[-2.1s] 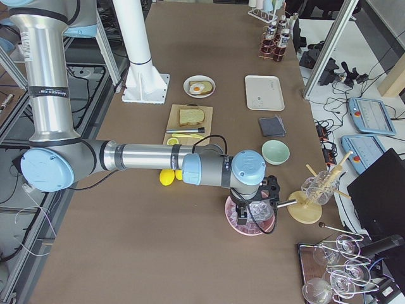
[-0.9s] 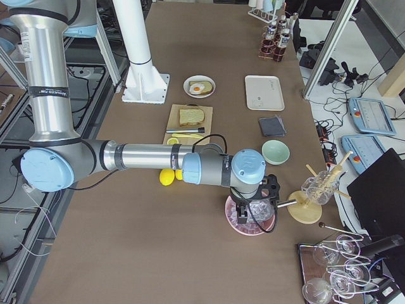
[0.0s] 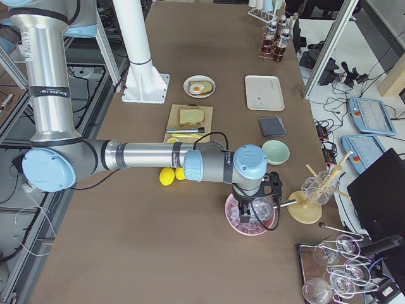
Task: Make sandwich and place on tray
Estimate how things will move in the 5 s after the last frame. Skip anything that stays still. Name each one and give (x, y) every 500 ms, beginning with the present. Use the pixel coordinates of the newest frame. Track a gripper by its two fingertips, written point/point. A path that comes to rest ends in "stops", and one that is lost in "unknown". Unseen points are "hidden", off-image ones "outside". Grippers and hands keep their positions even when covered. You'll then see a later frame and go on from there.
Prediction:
robot's left gripper: outside outside outside outside outside outside outside outside outside/(231, 3) (232, 6)/(232, 9) (233, 20)/(234, 23)
robot's right gripper: (241, 192)/(243, 216) (241, 192)/(243, 216) (240, 192)/(242, 216) (240, 192)/(242, 216) (240, 192)/(242, 216) (240, 191)/(242, 215) (240, 191)/(242, 215) (241, 187)/(244, 211) (247, 171)/(251, 192) (246, 133)/(250, 152) (240, 106)/(243, 124)

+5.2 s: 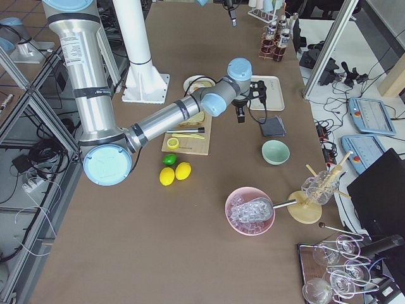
plain bread slice: (192, 117) (192, 117) (192, 117) (192, 117) (192, 117) (192, 117) (192, 117) (192, 115) (192, 110) (193, 103) (196, 95)
robot's right gripper: (236, 102)/(238, 119) (220, 103)/(220, 120) (205, 107)/(205, 122) (198, 107)/(198, 120) (194, 113)/(194, 123) (192, 116)/(193, 125) (193, 118)/(193, 125) (193, 118)/(193, 119) (194, 109)/(194, 110) (201, 93)/(201, 94) (201, 83)/(201, 83)

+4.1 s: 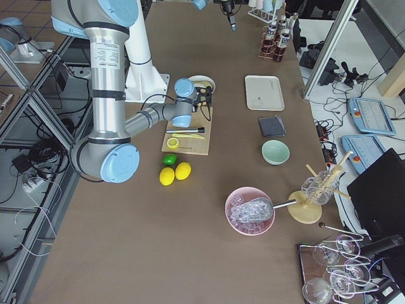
plain bread slice: (192, 108) (194, 101) (196, 94) (197, 91) (197, 88) (197, 85) stops
robot's left gripper: (232, 27)/(233, 30) (232, 27)/(234, 31) (232, 28)/(234, 32) (232, 29)/(234, 32) (233, 29)/(234, 32) (233, 29)/(234, 33) (233, 30)/(235, 33) (233, 30)/(235, 34) (233, 31)/(234, 34) (226, 41)/(229, 43) (219, 51)/(221, 53)
robot's right gripper: (196, 105)/(196, 106) (202, 89)/(202, 90) (201, 82)/(201, 83) (200, 84)/(200, 84) (198, 87)/(197, 88) (198, 89)/(198, 91) (199, 87)/(199, 90) (203, 84)/(202, 93) (209, 80)/(208, 95) (221, 83)/(219, 98) (227, 84)/(224, 100)

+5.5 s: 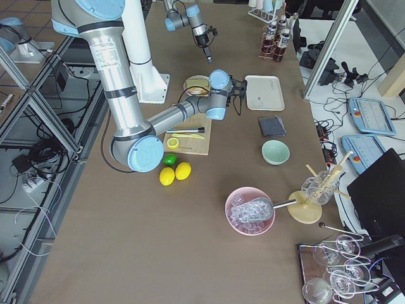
plain bread slice: (197, 85) (197, 85) (197, 85) (197, 85) (197, 85) (198, 85) (200, 85) (207, 81) (215, 76) (227, 75) (245, 78)
round white plate: (199, 87) (199, 87) (199, 87) (199, 87) (199, 87) (200, 87) (200, 87) (208, 83) (216, 79) (228, 77) (245, 81)
bread slice with fried egg: (200, 87) (200, 87) (200, 87) (200, 87) (200, 87) (200, 88) (201, 88) (208, 84) (216, 79) (228, 78) (246, 82)
robot's left gripper: (209, 59)/(211, 62) (201, 66)/(202, 69) (199, 71)/(199, 74) (199, 73)/(200, 76) (200, 76)/(200, 77) (200, 77)/(200, 79) (201, 78)/(201, 78) (201, 77)/(201, 77) (207, 72)/(207, 72) (222, 67)/(223, 67) (240, 71)/(241, 71)

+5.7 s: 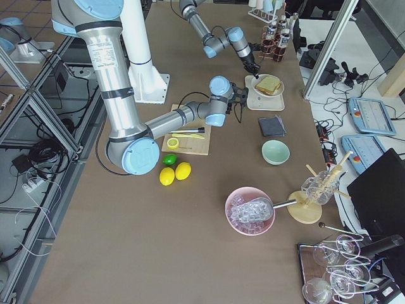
robot's left gripper: (256, 77)/(257, 77) (254, 80)/(255, 81) (251, 79)/(256, 80) (251, 68)/(260, 69) (244, 46)/(250, 49) (237, 18)/(241, 22) outside outside outside outside outside
robot's right gripper: (233, 93)/(230, 109) (234, 93)/(230, 109) (234, 93)/(231, 109) (237, 93)/(234, 109) (243, 98)/(239, 114) (253, 130)/(251, 147) (254, 173)/(260, 192) (237, 191)/(243, 214) (229, 196)/(231, 220) stops

